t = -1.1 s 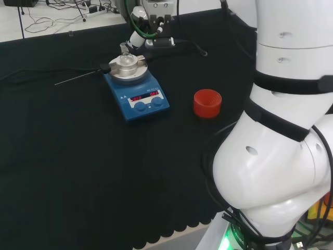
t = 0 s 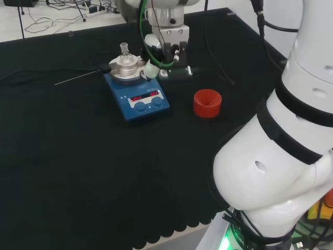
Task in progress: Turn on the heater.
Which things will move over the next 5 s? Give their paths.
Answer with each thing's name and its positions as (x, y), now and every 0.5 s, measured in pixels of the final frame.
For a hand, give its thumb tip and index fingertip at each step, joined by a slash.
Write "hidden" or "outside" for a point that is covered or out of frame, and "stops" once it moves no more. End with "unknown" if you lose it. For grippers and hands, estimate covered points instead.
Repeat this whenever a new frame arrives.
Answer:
white and black robot hand: (144, 79)/(144, 59) (147, 89)/(144, 71) (150, 99)/(144, 83) (151, 105)/(143, 90) (151, 108)/(142, 94) (151, 110)/(141, 97) (153, 113)/(141, 100) (153, 114)/(142, 102) stops

